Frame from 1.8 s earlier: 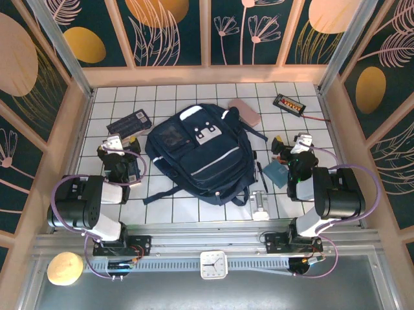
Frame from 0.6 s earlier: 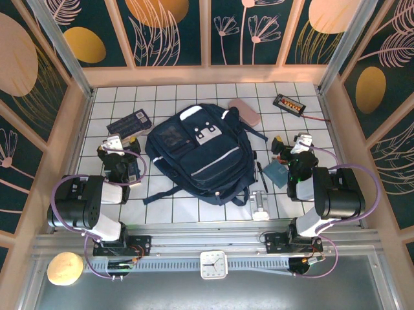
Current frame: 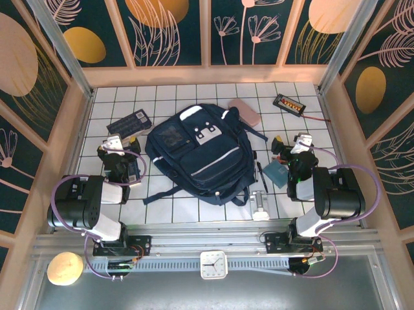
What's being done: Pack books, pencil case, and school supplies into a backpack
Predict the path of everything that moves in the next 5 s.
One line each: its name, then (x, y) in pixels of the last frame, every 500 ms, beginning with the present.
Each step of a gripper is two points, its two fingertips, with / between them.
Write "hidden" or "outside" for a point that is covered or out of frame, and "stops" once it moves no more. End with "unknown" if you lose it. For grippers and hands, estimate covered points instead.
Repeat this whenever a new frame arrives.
left gripper: (103, 141)/(133, 138) (94, 128)/(124, 119) (136, 134)/(147, 139) (181, 146)/(177, 158) (196, 152)/(191, 165) (198, 152)/(193, 165) (210, 160)/(203, 173) (225, 171)/(216, 183) (227, 174)/(217, 186) (226, 176)/(216, 187) (229, 179)/(219, 189)
right gripper: (278, 137)/(301, 137) (285, 123)/(309, 123) (257, 120)/(275, 129) (236, 138)/(254, 150) (232, 153)/(250, 164) (233, 152)/(248, 161) (231, 146)/(242, 153) (229, 138)/(236, 144) (232, 142)/(238, 148) (233, 147)/(244, 155) (234, 154)/(250, 164)

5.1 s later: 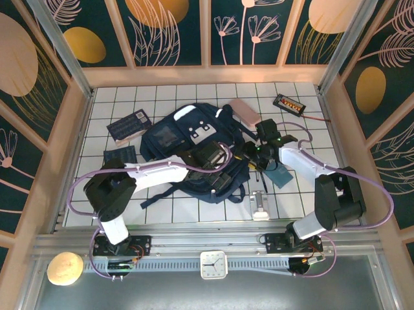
navy backpack: (197, 152) (197, 152) (195, 153) (193, 155) (191, 157) (187, 158) (182, 155) (191, 144) (197, 137) stops
left gripper: (230, 180)/(220, 190) (249, 174)/(240, 183) (241, 171)/(236, 176) (231, 165)/(227, 169) (222, 163)/(219, 166) (223, 172)/(219, 176) (224, 174)/(220, 178) (206, 184)/(201, 192) (194, 188)/(190, 200) (196, 185)/(192, 197) (198, 181)/(194, 193)
right gripper: (235, 156)/(251, 166) (253, 154)/(263, 164) (253, 152)/(264, 162) (249, 145)/(261, 155) (240, 144)/(252, 154) (229, 160)/(242, 172) (224, 163)/(232, 170) (228, 148)/(235, 155) (228, 142)/(236, 149) (222, 148)/(234, 159) (215, 155)/(231, 168)

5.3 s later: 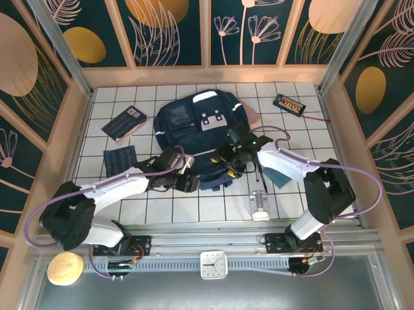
navy backpack: (201, 138) (201, 138) (202, 138) (203, 138) (202, 135) (199, 124) (203, 117) (209, 111) (209, 117) stops
left gripper: (199, 179)/(195, 191) (203, 180)/(200, 188) (202, 176)/(201, 181) (203, 172)/(202, 176) (204, 173)/(202, 177) (196, 164)/(194, 170) (198, 146)/(195, 153) (203, 127)/(200, 134) (206, 122)/(201, 129) (209, 126)/(203, 132) (208, 129)/(204, 134)
right gripper: (212, 160)/(230, 174) (212, 160)/(230, 174) (212, 160)/(231, 175) (217, 165)/(236, 182) (217, 164)/(233, 181) (225, 143)/(232, 151) (228, 127)/(233, 132) (230, 112)/(234, 117) stops

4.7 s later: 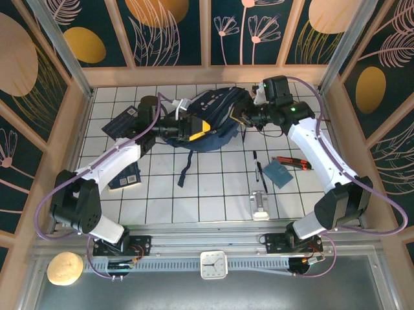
navy backpack: (208, 120) (210, 120) (212, 119) (211, 118) (206, 120) (201, 125) (202, 138) (203, 141) (201, 141) (198, 139) (195, 138)
left gripper: (210, 127)/(204, 133) (207, 130)/(203, 134) (203, 133)/(202, 135) (190, 137)/(190, 138) (175, 143)/(175, 145) (165, 142)/(164, 150) (178, 144)/(176, 155) (196, 144)/(194, 155) (204, 146)/(201, 157) (209, 150)/(206, 159) (215, 153)/(211, 162)
right gripper: (230, 116)/(234, 119) (232, 115)/(236, 118) (235, 115)/(238, 118) (238, 112)/(241, 115) (234, 113)/(238, 116) (229, 125)/(236, 132) (233, 150)/(249, 162) (240, 147)/(256, 159) (239, 144)/(252, 154) (236, 144)/(246, 151) (232, 144)/(240, 148)

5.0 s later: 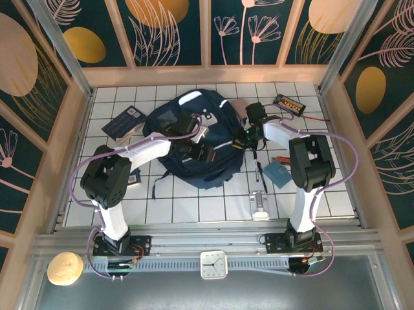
navy backpack: (195, 138) (197, 137) (198, 136) (197, 136) (199, 135) (206, 133) (215, 131) stops
blue book with white barcode labels: (122, 167) (122, 167) (122, 167) (124, 167) (133, 164) (147, 163) (157, 167) (157, 167) (157, 167) (160, 166) (167, 162)
pink pencil case: (245, 112) hidden hidden (245, 112) (245, 112) (248, 111) (252, 108) stops
left gripper: (215, 153)/(211, 162) (163, 144)/(154, 154) (124, 146)/(112, 161) (113, 156)/(100, 173) (122, 156)/(113, 167) (132, 156)/(125, 165) (139, 150)/(135, 157) (141, 152)/(134, 160) (146, 159)/(132, 171) (153, 160)/(139, 172) (158, 157)/(147, 166)
right gripper: (232, 144)/(240, 148) (224, 133)/(236, 139) (188, 137)/(201, 143) (144, 152)/(156, 156) (142, 155)/(154, 159) (147, 154)/(162, 159) (160, 157)/(177, 163) (162, 156)/(180, 163) (159, 155)/(176, 162) stops

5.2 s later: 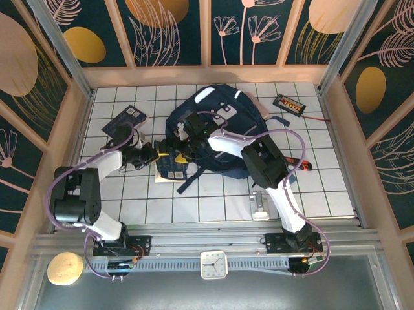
navy backpack: (218, 130) (219, 130) (219, 130) (219, 130) (219, 130) (219, 130) (214, 131) (208, 133) (212, 134) (212, 136) (213, 138)
blue book with white barcode labels: (171, 160) (168, 152) (177, 148) (223, 142) (302, 137) (303, 151) (295, 151) (273, 143) (241, 140) hidden hidden
left gripper: (160, 156)/(149, 163) (157, 146)/(150, 154) (165, 142)/(156, 152) (195, 140)/(186, 151) (246, 143)/(240, 152) (256, 153)/(248, 161) (242, 149)/(237, 153) (227, 124)/(225, 127) (227, 114)/(225, 116) (231, 120)/(228, 126) (237, 129)/(233, 139)
right gripper: (159, 154)/(177, 160) (172, 152)/(190, 159) (181, 149)/(193, 156) (223, 142)/(227, 147) (295, 142)/(298, 148) (299, 153)/(302, 157) (294, 152)/(297, 156) (274, 143)/(277, 148) (246, 143)/(250, 148) (242, 144)/(251, 154) (250, 142)/(267, 158)

